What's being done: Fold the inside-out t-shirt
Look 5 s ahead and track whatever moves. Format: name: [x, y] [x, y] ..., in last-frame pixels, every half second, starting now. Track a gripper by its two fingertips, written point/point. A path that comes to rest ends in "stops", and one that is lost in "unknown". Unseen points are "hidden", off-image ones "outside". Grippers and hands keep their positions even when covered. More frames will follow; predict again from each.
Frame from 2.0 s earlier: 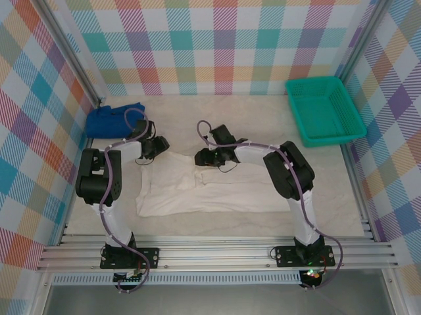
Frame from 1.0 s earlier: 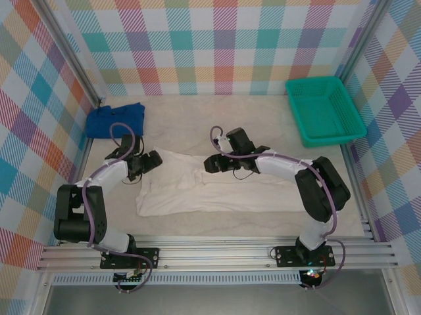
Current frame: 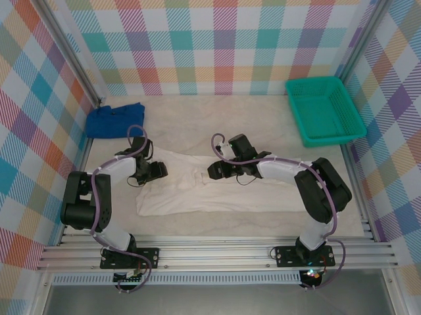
white t-shirt with black print: [217, 186] [220, 186] [223, 186] [199, 179] [199, 177] [210, 178] [219, 179] stops
robot's left gripper: [150, 179]/[164, 175] [159, 179]/[166, 176] [166, 179]/[166, 179] [134, 164]/[134, 164] [158, 150]/[158, 150] [208, 158]/[208, 158] [218, 158]/[219, 158] [230, 160]/[240, 159] [199, 164]/[216, 161] [208, 180]/[221, 176] [238, 185]/[249, 186]
robot's right gripper: [209, 173]/[217, 171] [209, 173]/[217, 171] [210, 173]/[219, 171] [223, 167]/[234, 165] [242, 162]/[253, 162] [251, 169]/[262, 170] [247, 173]/[257, 176] [251, 173]/[263, 176] [246, 163]/[259, 163] [222, 158]/[234, 154] [240, 150]/[247, 150]

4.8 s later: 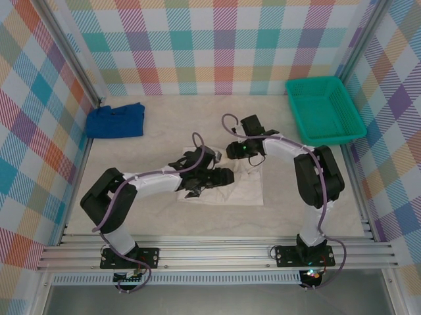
robot's left gripper: [222, 182]/[233, 180] [257, 187]/[269, 193] [198, 157]/[213, 154] [212, 162]/[218, 160] [223, 154]/[227, 152] [222, 154]/[228, 152] [223, 155]/[231, 151] [225, 154]/[234, 150] [219, 154]/[229, 149] [210, 154]/[220, 149] [201, 168]/[212, 164]
robot's right gripper: [230, 154]/[237, 153] [253, 148]/[263, 151] [246, 165]/[257, 167] [246, 164]/[256, 166] [237, 166]/[247, 166] [238, 154]/[241, 154] [247, 152]/[249, 152] [243, 154]/[250, 156] [231, 158]/[239, 163] [231, 149]/[234, 151] [243, 139]/[244, 139]

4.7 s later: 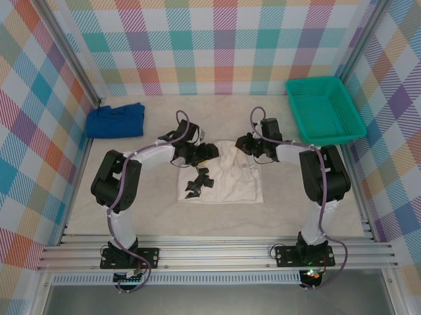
robot's left gripper: [206, 160]/[217, 156] [200, 172]/[211, 168] [194, 163]/[206, 160] [188, 178]/[201, 175] [208, 189]/[220, 190] [196, 143]/[207, 143] [198, 152]/[206, 152] [209, 144]/[209, 144] [220, 136]/[220, 136] stops
robot's right gripper: [236, 144]/[236, 145] [248, 132]/[249, 133] [249, 161]/[256, 164] [248, 180]/[255, 183] [239, 143]/[246, 144] [246, 159]/[255, 160] [247, 162]/[255, 163] [247, 162]/[256, 163] [251, 160]/[260, 161] [253, 159]/[262, 160] [247, 156]/[254, 156]

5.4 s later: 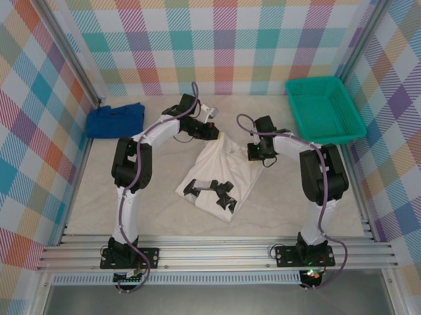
robot's left gripper: [219, 137]/[219, 137] [220, 137]/[220, 137] [212, 137]/[217, 137] [204, 135]/[215, 135] [211, 141]/[217, 141] [224, 139]/[224, 139] [213, 141]/[216, 139] [201, 140]/[209, 137] [207, 145]/[216, 144] [204, 169]/[212, 167] [189, 147]/[201, 143]
robot's right gripper: [252, 156]/[252, 156] [258, 153]/[258, 153] [257, 156]/[261, 155] [255, 152]/[262, 152] [254, 156]/[261, 155] [254, 157]/[261, 157] [254, 157]/[261, 157] [255, 157]/[263, 156] [250, 165]/[257, 166] [243, 155]/[250, 155] [250, 144]/[262, 144]

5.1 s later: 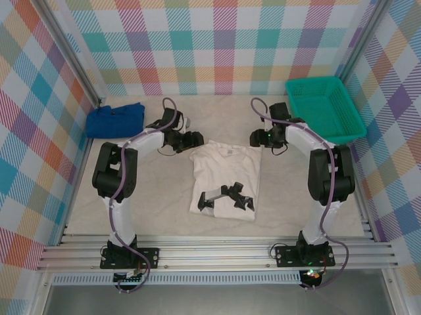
robot's left gripper: [191, 148]/[202, 144] [204, 152]/[208, 151] [212, 146]/[213, 146] [198, 147]/[207, 145] [196, 150]/[209, 147] [206, 154]/[214, 152] [211, 154]/[211, 154] [203, 135]/[203, 135] [198, 94]/[198, 94] [206, 166]/[206, 166] [199, 176]/[200, 176]
robot's right gripper: [252, 143]/[265, 144] [251, 146]/[263, 148] [252, 150]/[263, 151] [253, 151]/[265, 152] [251, 155]/[266, 156] [246, 155]/[256, 157] [247, 153]/[250, 153] [246, 129]/[247, 129] [246, 94]/[246, 94] [249, 156]/[249, 156] [248, 159]/[248, 159]

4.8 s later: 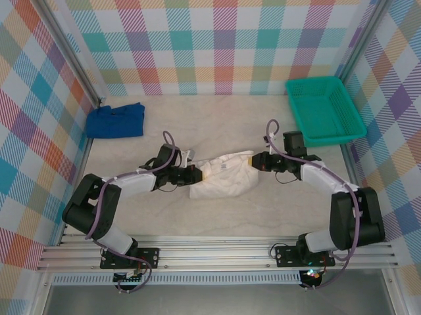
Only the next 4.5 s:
white t-shirt with black print: [224, 175] [222, 173] [222, 173] [221, 173] [221, 172] [221, 172] [222, 171] [217, 165] [202, 152] [161, 125]
robot's left gripper: [202, 177]/[203, 177] [197, 172]/[199, 171] [181, 165]/[194, 163] [196, 165]/[207, 163] [184, 168]/[197, 165] [187, 181]/[202, 174] [195, 179]/[205, 174] [207, 169]/[208, 169] [184, 143]/[186, 144] [140, 110]/[142, 111]
robot's right gripper: [250, 162]/[250, 162] [246, 157]/[247, 157] [250, 150]/[257, 151] [239, 160]/[246, 161] [239, 154]/[247, 155] [242, 160]/[250, 161] [242, 168]/[250, 169] [243, 168]/[250, 169] [247, 150]/[256, 150] [242, 153]/[251, 153]

